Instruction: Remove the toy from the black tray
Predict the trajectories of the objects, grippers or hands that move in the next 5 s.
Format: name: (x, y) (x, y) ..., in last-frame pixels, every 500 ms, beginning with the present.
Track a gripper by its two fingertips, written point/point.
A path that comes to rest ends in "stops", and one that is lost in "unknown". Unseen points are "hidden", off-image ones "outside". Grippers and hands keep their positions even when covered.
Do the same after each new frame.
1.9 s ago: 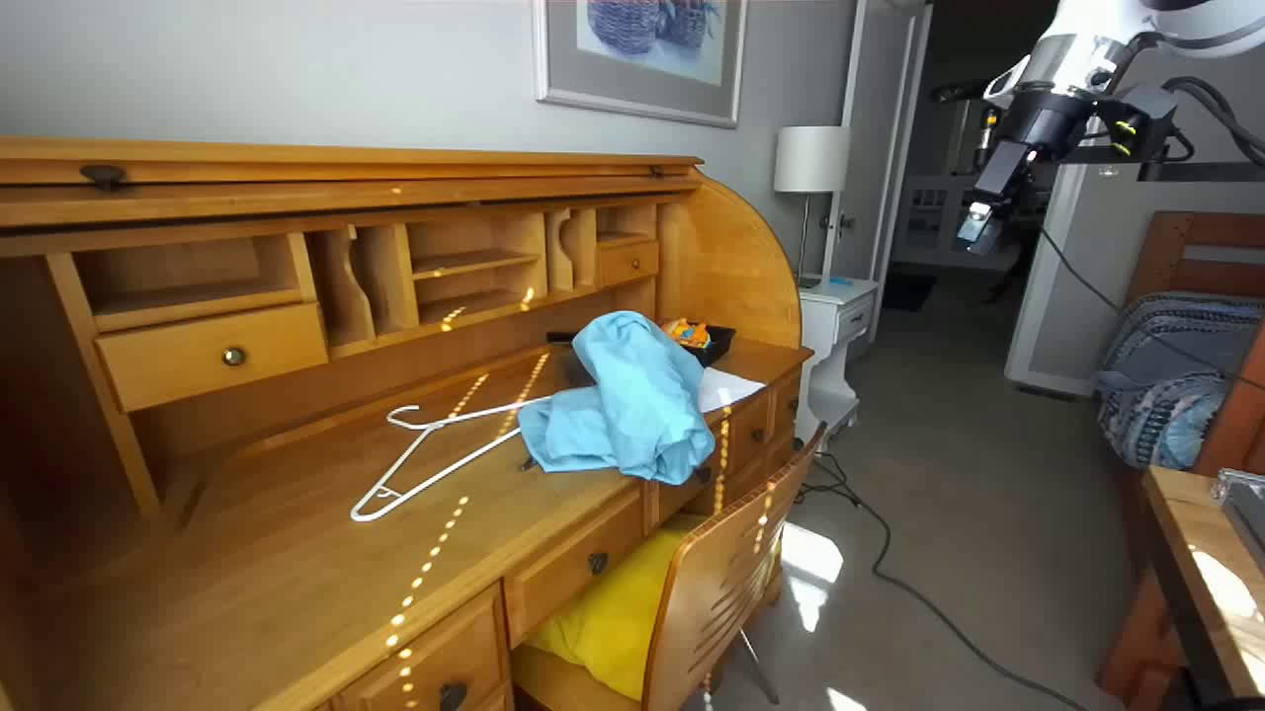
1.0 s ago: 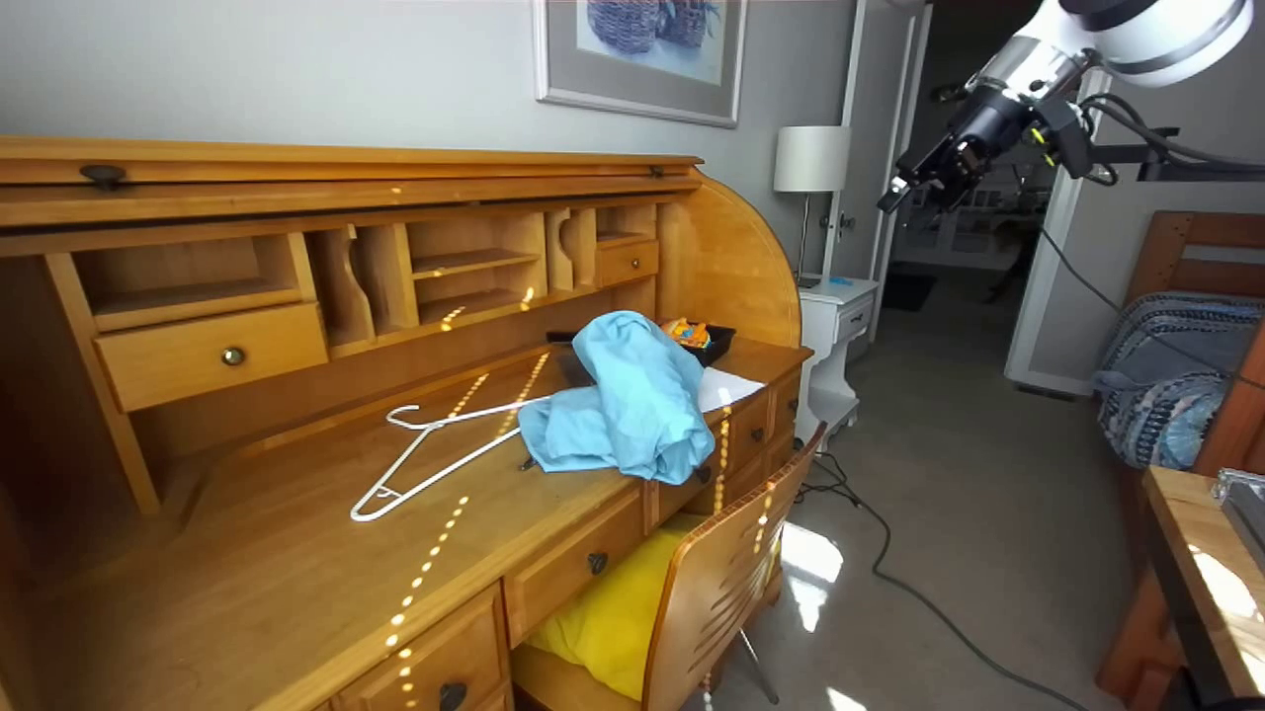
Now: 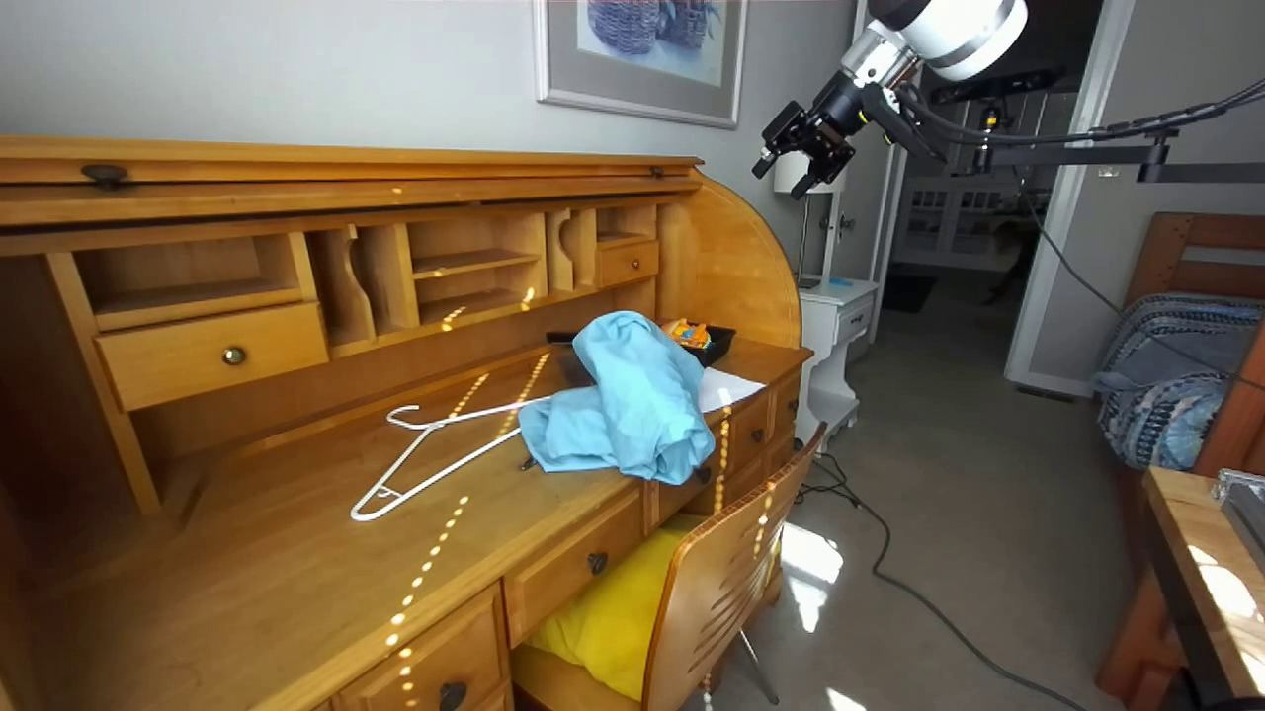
gripper: (791, 197)/(756, 177) (790, 201)/(754, 182) (766, 227)/(731, 215) (750, 245)/(715, 240) (749, 246)/(714, 241) (745, 267)/(713, 271) (726, 290)/(699, 300) (726, 292)/(699, 303) (723, 316)/(697, 329) (718, 322)/(687, 330) (710, 326)/(688, 332)

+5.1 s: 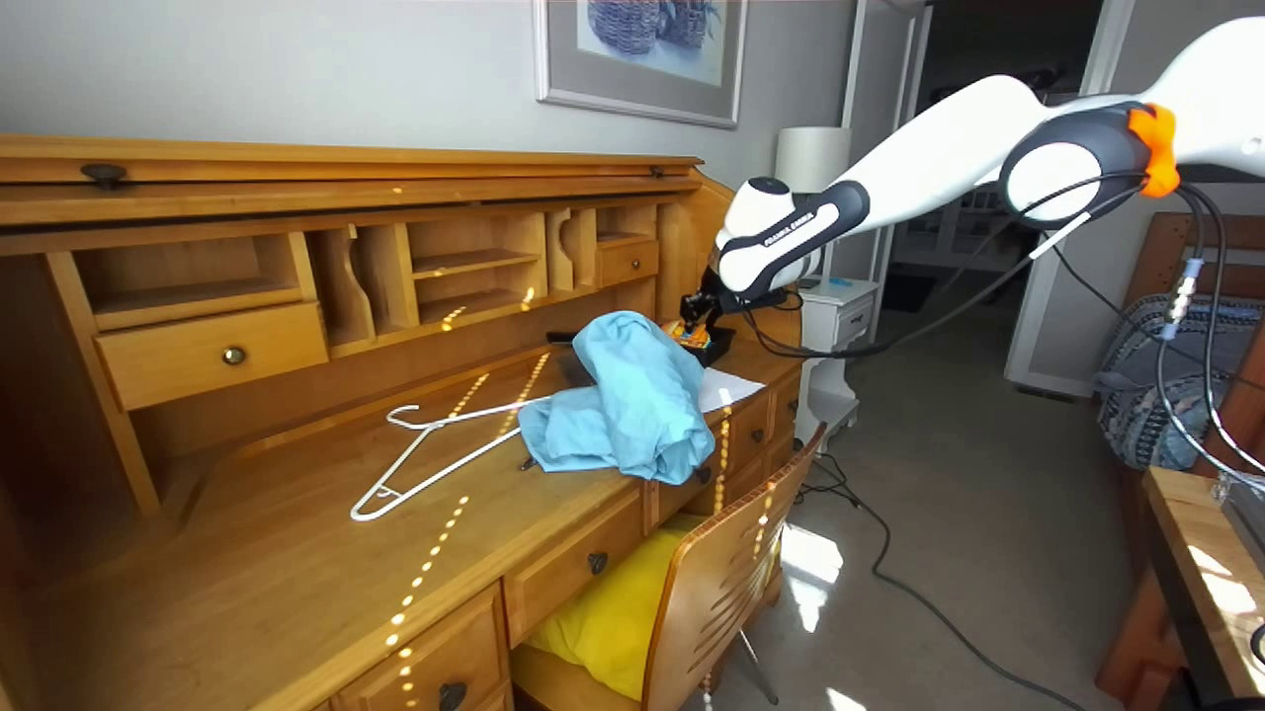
gripper: (708, 326)/(688, 331) (701, 323)/(694, 324) (690, 304)/(690, 304) (697, 300)/(685, 301) (719, 314)/(690, 320) (727, 319)/(697, 331) (722, 327)/(696, 342) (718, 329)/(693, 346) (718, 324)/(693, 341) (722, 326)/(698, 343) (714, 332)/(703, 339)

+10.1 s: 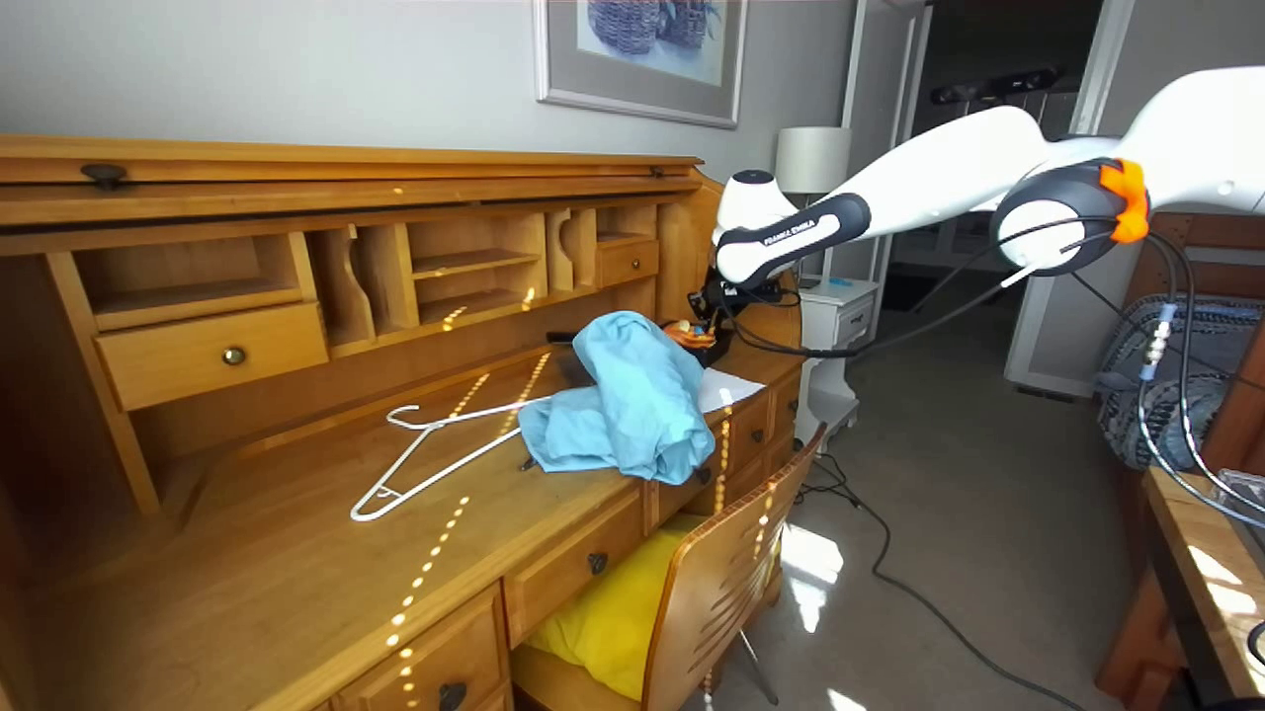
orange toy truck: (688, 336) (685, 332) (672, 312) (643, 308) (627, 316) hidden (658, 348) hidden hidden hidden hidden
gripper: (716, 330)/(707, 331) (711, 325)/(703, 325) (699, 304)/(691, 304) (670, 300)/(662, 300) (661, 319)/(654, 320) (680, 329)/(673, 330) (687, 334)/(680, 337) (684, 331)/(677, 333) (699, 322)/(677, 329) (713, 294)/(684, 304) (714, 294)/(686, 304)

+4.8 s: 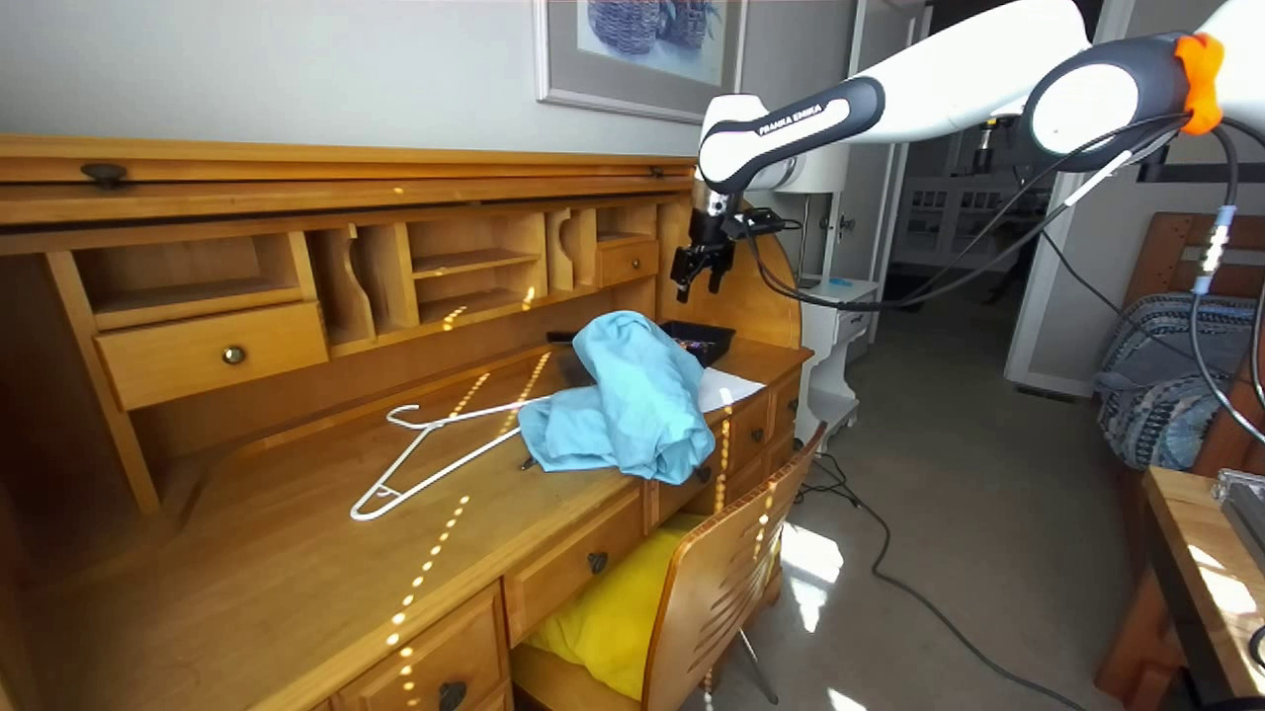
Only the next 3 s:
gripper: (713, 294)/(684, 303) (710, 298)/(681, 307) (710, 340)/(682, 352) (703, 341)/(676, 351) (691, 312)/(666, 320) (713, 309)/(687, 320) (753, 319)/(726, 334)

